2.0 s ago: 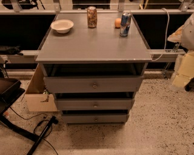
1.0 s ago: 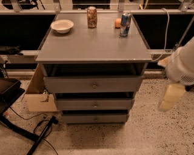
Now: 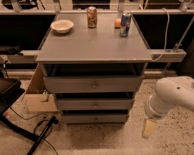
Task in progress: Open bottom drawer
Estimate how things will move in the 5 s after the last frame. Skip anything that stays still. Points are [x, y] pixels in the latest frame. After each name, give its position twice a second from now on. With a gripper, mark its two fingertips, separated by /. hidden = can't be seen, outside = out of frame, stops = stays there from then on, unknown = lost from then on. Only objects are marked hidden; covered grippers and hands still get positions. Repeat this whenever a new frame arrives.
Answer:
robot gripper with yellow fingers: [145, 137]/[144, 102] [142, 140]/[141, 107] [133, 145]/[132, 113] [127, 146]/[125, 117] [123, 145]/[122, 119] [123, 145]/[121, 118] [121, 145]/[120, 118] [120, 142]/[119, 117] [118, 138]/[118, 115] [116, 136]/[116, 113] [113, 132]/[114, 111]

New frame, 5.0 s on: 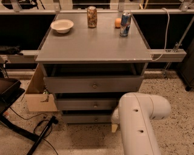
gray wooden drawer: [95, 117] [95, 117] [95, 117] [95, 117] [95, 118] [95, 119] [95, 120] [95, 121] [96, 121] [96, 122] [96, 123]
robot gripper with yellow fingers: [113, 132]/[114, 111] [112, 129]/[113, 111] [112, 128]/[113, 114] [113, 124]/[113, 116] [113, 124]/[114, 118] [113, 125]/[114, 120] [114, 126]/[114, 122] [115, 128]/[115, 123] [115, 129]/[115, 125] [116, 131]/[116, 126] [118, 132]/[117, 127]

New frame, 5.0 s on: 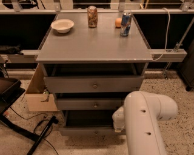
gray wooden drawer: [96, 123] [96, 124] [95, 124] [95, 124] [95, 124] [96, 124] [96, 125] [96, 126] [96, 127] stops
robot gripper with yellow fingers: [118, 132]/[117, 127] [118, 133]/[117, 128] [118, 133]/[117, 128] [118, 136]/[117, 128] [118, 143]/[118, 125] [119, 142]/[119, 127] [120, 138]/[119, 131] [121, 139]/[120, 134] [122, 140]/[121, 135] [123, 140]/[122, 135] [123, 141]/[122, 137]

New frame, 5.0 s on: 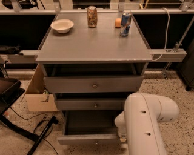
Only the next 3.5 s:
gray wooden drawer: [96, 128] [96, 129] [96, 130] [96, 131] [96, 133] stops
robot gripper with yellow fingers: [123, 141]/[122, 137] [124, 143]/[123, 139] [125, 145]/[124, 141] [126, 148]/[125, 143] [127, 151]/[126, 146] [127, 153]/[126, 147] [127, 154]/[126, 147] [127, 154]/[126, 142]

